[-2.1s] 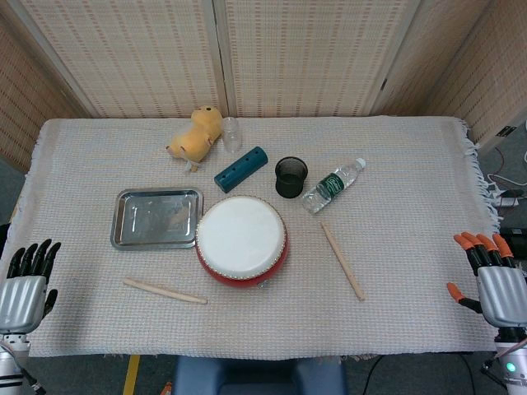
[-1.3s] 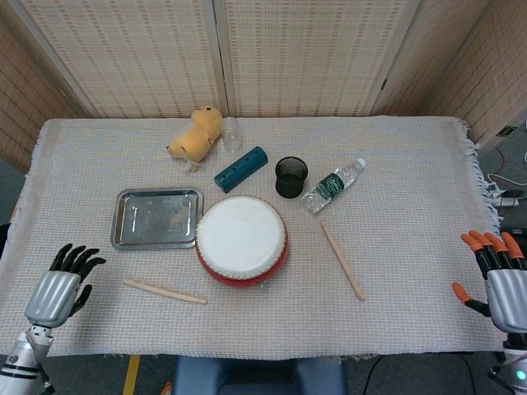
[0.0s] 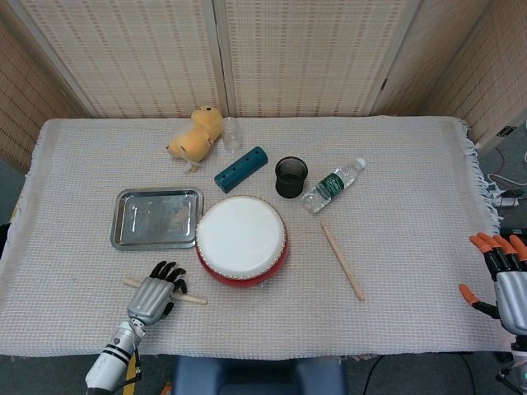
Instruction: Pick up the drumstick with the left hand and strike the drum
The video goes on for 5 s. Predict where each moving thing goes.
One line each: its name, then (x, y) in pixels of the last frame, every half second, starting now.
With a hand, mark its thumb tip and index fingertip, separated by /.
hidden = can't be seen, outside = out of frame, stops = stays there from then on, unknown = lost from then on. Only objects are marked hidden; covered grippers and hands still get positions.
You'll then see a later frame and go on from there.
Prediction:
wooden drumstick: (165, 291) (165, 290) (168, 286) (162, 278) (144, 272) (135, 268) (133, 262) (131, 255) (127, 256) (137, 264) (149, 267)
left robot hand: (172, 304)/(185, 292) (179, 302)/(189, 294) (179, 298)/(188, 292) (168, 288)/(176, 277) (145, 276)/(157, 260) (128, 271)/(146, 261) (128, 263)/(147, 259) (128, 252)/(145, 253) (133, 254)/(151, 256) (145, 254)/(158, 263) (164, 255)/(169, 272)

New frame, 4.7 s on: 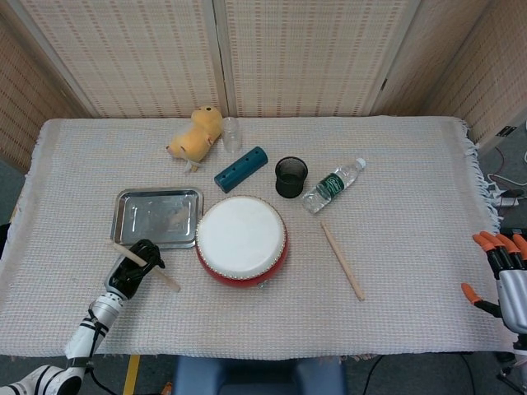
wooden drumstick: (144, 265) (152, 269) (154, 277) (156, 280) (157, 277) (157, 275) (157, 279) (157, 287) (160, 288) (166, 283) (164, 275)
left robot hand: (156, 249)/(164, 267) (170, 258)/(172, 276) (176, 268)/(177, 285) (180, 271)/(183, 290) (181, 275)/(183, 283) (181, 287)/(177, 283) (187, 296)/(173, 295) (194, 301)/(175, 301) (197, 304)/(176, 305) (198, 304)/(174, 306) (185, 286)/(168, 299)

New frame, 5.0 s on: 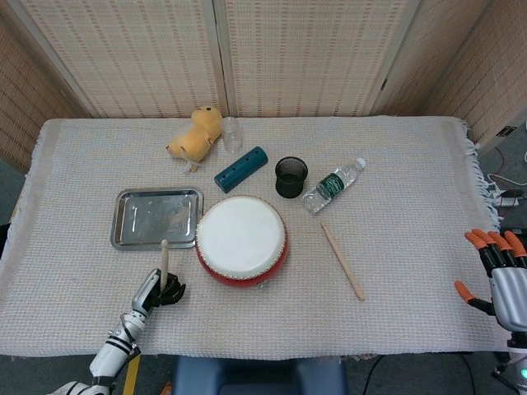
wooden drumstick: (164, 274) (148, 249) (146, 228) (177, 220) (192, 215) (192, 211) (194, 213) (193, 213) stops
left robot hand: (184, 285)/(167, 299) (164, 258)/(154, 260) (159, 237)/(154, 231) (191, 228)/(185, 227) (206, 217)/(199, 221) (206, 216)/(199, 217) (209, 220)/(202, 221) (207, 218)/(200, 220) (206, 210)/(199, 217) stops
right robot hand: (457, 283)/(466, 234) (455, 276)/(463, 227) (455, 272)/(462, 222) (458, 276)/(467, 225) stops

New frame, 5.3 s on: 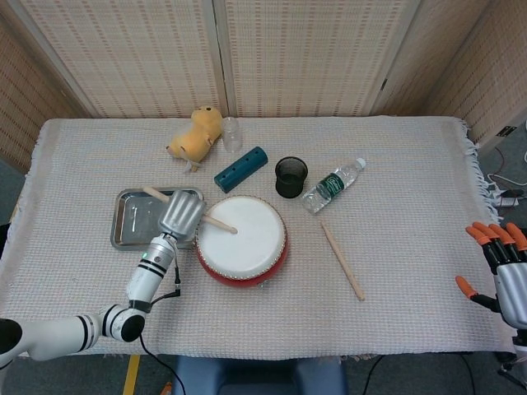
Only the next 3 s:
wooden drumstick: (190, 211) (170, 193) (159, 202) (163, 207) (167, 208) (169, 212) (168, 215)
left robot hand: (204, 213)/(197, 216) (182, 190)/(175, 200) (170, 198)/(166, 207) (174, 209)/(171, 201) (175, 211)/(181, 187) (176, 216)/(184, 178) (152, 213)/(160, 171)

